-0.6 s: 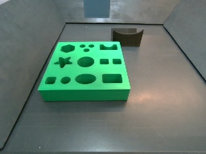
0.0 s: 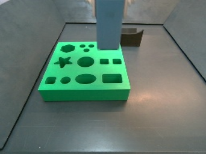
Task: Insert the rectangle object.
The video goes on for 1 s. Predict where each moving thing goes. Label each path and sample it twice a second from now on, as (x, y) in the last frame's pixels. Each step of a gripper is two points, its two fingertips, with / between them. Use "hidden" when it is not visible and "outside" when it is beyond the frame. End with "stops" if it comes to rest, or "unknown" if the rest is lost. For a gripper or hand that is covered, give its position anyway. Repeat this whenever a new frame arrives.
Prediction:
blue rectangular block: (109, 24) (121, 51) (117, 61)
robot gripper: (94, 17)/(125, 18) (107, 50)/(134, 50) (104, 59)/(130, 59)

